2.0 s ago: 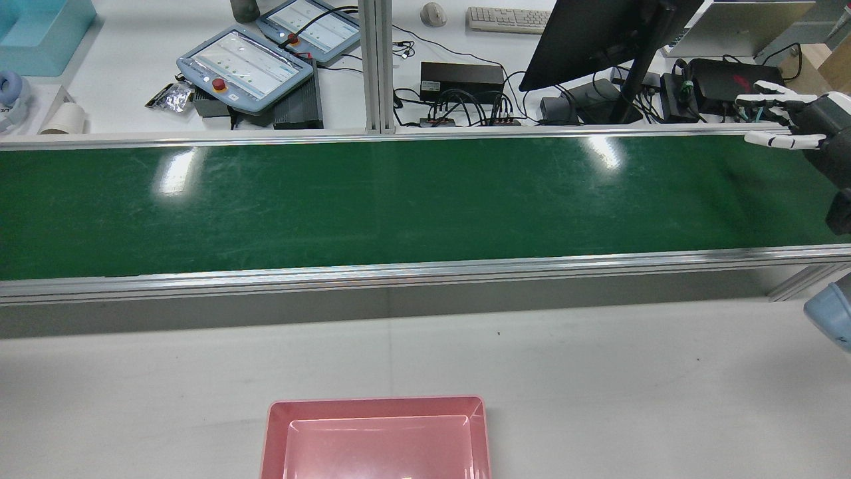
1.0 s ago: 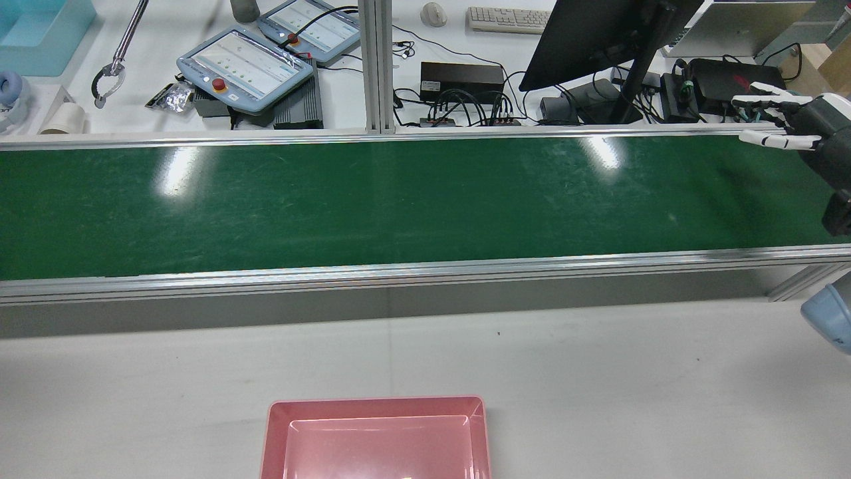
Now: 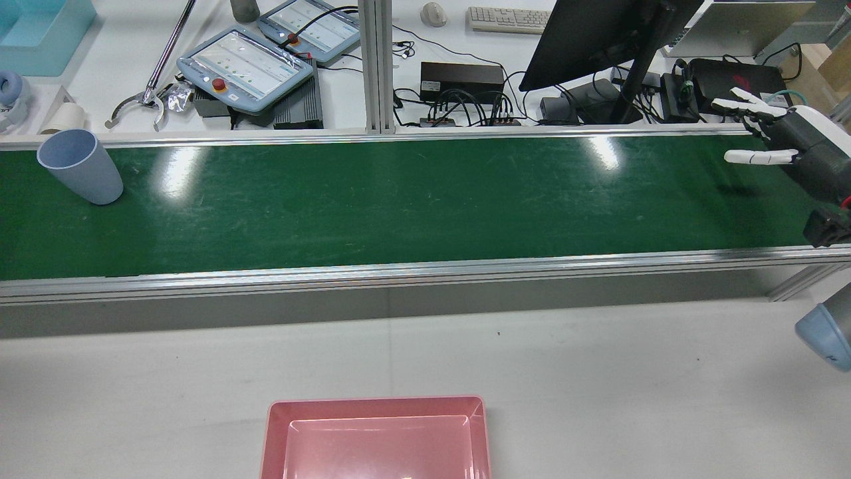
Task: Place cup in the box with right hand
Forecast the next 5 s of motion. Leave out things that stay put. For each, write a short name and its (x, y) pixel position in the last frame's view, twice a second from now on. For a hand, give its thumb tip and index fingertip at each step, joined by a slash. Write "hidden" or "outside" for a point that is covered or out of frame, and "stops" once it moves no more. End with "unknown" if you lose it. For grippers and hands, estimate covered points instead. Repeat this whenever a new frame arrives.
light blue plastic cup: (82, 165) (143, 162) (189, 161) (291, 158) (322, 158) (413, 156) (479, 154) (560, 153) (609, 151) (658, 149) (705, 147)
five-fingered robot hand: (725, 156)/(713, 101) (735, 165)/(711, 109) (729, 159)/(713, 110) (729, 156)/(714, 109) (728, 155)/(714, 109) (726, 153)/(712, 109) (725, 150)/(711, 108) (723, 158)/(709, 108) (716, 158)/(704, 108) (708, 161)/(695, 110) (701, 163)/(688, 114)

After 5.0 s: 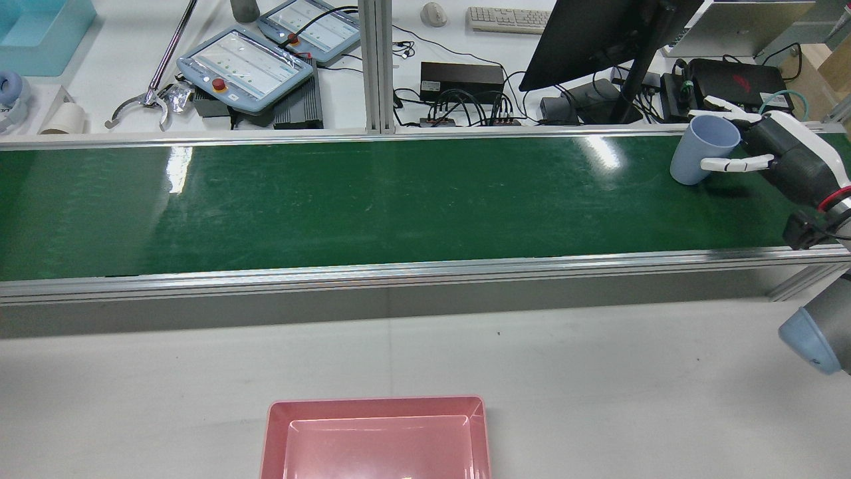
light blue plastic cup: (703, 148) (720, 144) (658, 157) (583, 173) (447, 347) (397, 427) (388, 449) (392, 454) (415, 443) (428, 436) (429, 436)
five-fingered robot hand: (701, 164)/(687, 113) (707, 153)/(691, 123) (642, 173)/(619, 135) (564, 198)/(533, 148) (427, 393)/(390, 332) (382, 474)/(339, 410) (400, 478)/(325, 416) (405, 475)/(322, 409) (389, 464)/(332, 386) (448, 390)/(412, 313) (593, 243)/(572, 180)

